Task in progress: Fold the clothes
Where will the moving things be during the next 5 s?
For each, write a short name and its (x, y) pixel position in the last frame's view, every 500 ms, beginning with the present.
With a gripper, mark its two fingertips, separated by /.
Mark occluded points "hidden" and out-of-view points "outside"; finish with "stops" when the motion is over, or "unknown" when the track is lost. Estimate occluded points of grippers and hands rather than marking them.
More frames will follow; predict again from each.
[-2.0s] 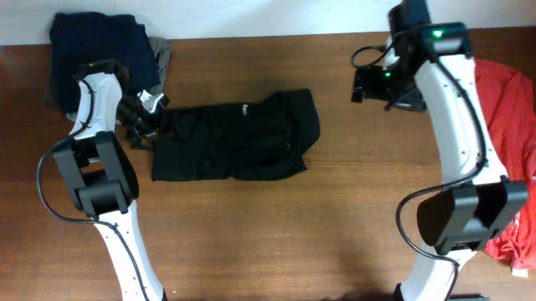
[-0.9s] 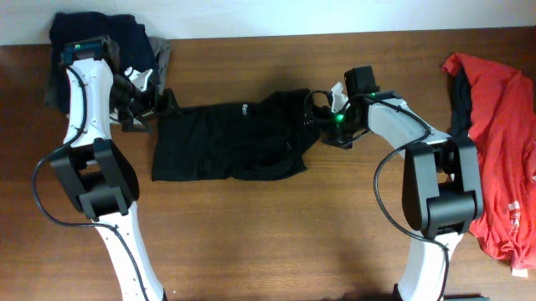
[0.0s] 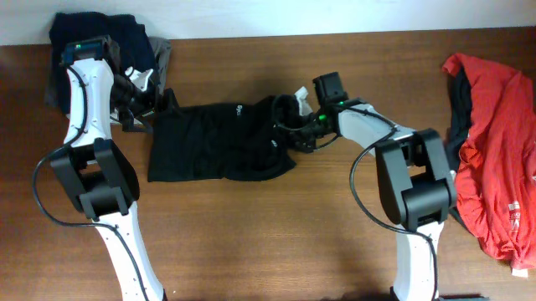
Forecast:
black garment: (225, 140) (220, 140) (280, 133) (310, 135) (289, 138) (275, 140) (287, 139) stops
robot's right gripper: (260, 134)/(281, 146) (275, 149)/(275, 149) (333, 146)/(333, 147) (366, 134)/(367, 134) (318, 135)/(319, 135) (296, 138)/(325, 136) (347, 124)/(378, 134) (352, 120)/(381, 131) (345, 125)/(370, 136) (327, 123)/(347, 136) (319, 123)/(339, 137)

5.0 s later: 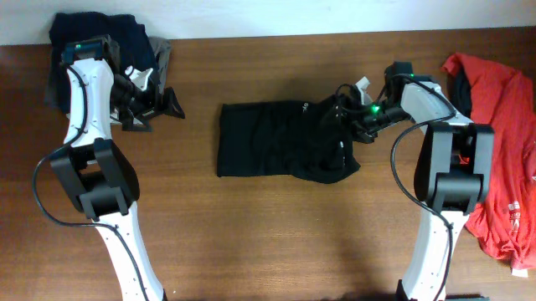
black garment: (288, 139) (310, 139) (332, 140) (323, 142) (314, 145) (313, 145) (313, 143) (309, 142) stops
robot's right gripper: (319, 123)/(339, 137) (325, 136)/(326, 137) (376, 128)/(378, 129) (350, 123)/(352, 123) (284, 131)/(321, 123) (302, 100)/(341, 98) (308, 88)/(342, 95) (258, 107)/(286, 112) (248, 109)/(279, 111) (265, 139)/(298, 135) (253, 174)/(285, 165)

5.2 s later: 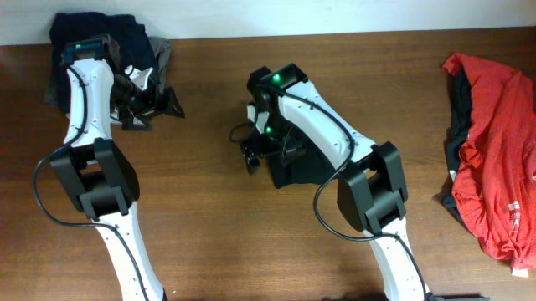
black garment: (305, 143) (305, 143) (305, 143) (305, 143) (305, 143) (305, 143) (305, 143) (304, 143) (302, 147) (300, 153) (297, 157)
robot's right gripper: (251, 170)/(283, 161) (257, 131)/(288, 115) (259, 151)/(283, 136) (262, 151)/(262, 151) (262, 163)/(263, 163) (265, 149)/(292, 126) (262, 155)/(285, 133) (278, 162)/(281, 158) (274, 173)/(275, 172) (290, 185)/(291, 185) (268, 179)/(293, 162)

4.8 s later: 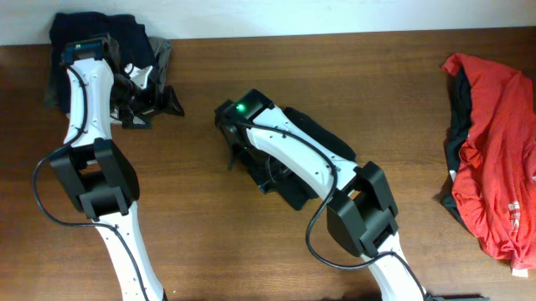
robot's left gripper: (155, 126)/(184, 114) (155, 125)/(184, 113) (174, 124)/(199, 115) (230, 128)/(259, 127) (217, 141)/(253, 134) (201, 128)/(242, 119) (216, 161)/(254, 149) (245, 167)/(276, 151) (260, 178)/(291, 161) (271, 178)/(299, 161) (276, 170)/(289, 160)
robot's right gripper: (277, 188)/(301, 170) (263, 164)/(287, 149) (320, 122)/(324, 122) (332, 109)/(365, 115) (339, 111)/(372, 118) stops

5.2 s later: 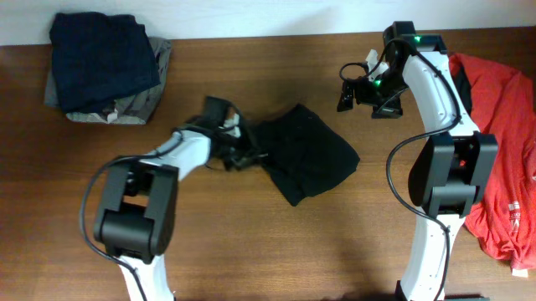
black garment: (305, 154) (301, 153) (304, 153) (308, 154) (306, 152) (284, 140) (252, 130) (244, 140) (237, 148) stops
robot's left gripper: (258, 156)/(267, 148) (237, 143)/(246, 137) (242, 164)/(267, 147) (271, 177)/(299, 161) (278, 174)/(292, 165) (262, 156)/(264, 154) (230, 155)/(232, 154) (199, 166)/(216, 167) (171, 137)/(209, 137) (170, 134)/(209, 132) (179, 144)/(208, 141)
robot's right gripper: (339, 109)/(372, 116) (339, 109)/(372, 116) (339, 109)/(372, 116) (339, 111)/(372, 117) (339, 111)/(372, 118) (339, 111)/(372, 118) (331, 106)/(362, 114) (310, 108)/(341, 113) (290, 115)/(322, 120) (284, 119)/(316, 124) (278, 121)/(311, 125)

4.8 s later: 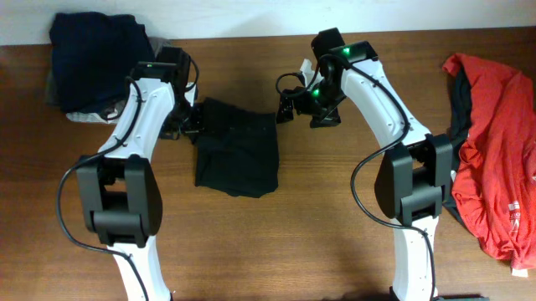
black garment: (237, 148) (237, 148) (237, 148) (237, 148) (237, 150) (235, 156) (231, 160) (226, 164) stops
robot's left gripper: (175, 137)/(210, 134) (192, 145)/(196, 145) (176, 147)/(212, 142) (191, 145)/(212, 140) (208, 154)/(208, 154) (203, 162)/(203, 162) (191, 173)/(191, 173) (162, 178)/(202, 174) (173, 162)/(212, 156) (170, 166)/(209, 157) (176, 180)/(210, 166)
robot's right gripper: (278, 121)/(311, 125) (278, 120)/(311, 125) (279, 120)/(311, 124) (278, 120)/(311, 124) (278, 120)/(311, 124) (278, 118)/(310, 122) (277, 116)/(309, 120) (277, 119)/(310, 123) (262, 135)/(292, 133) (263, 133)/(293, 132) (276, 126)/(305, 127)

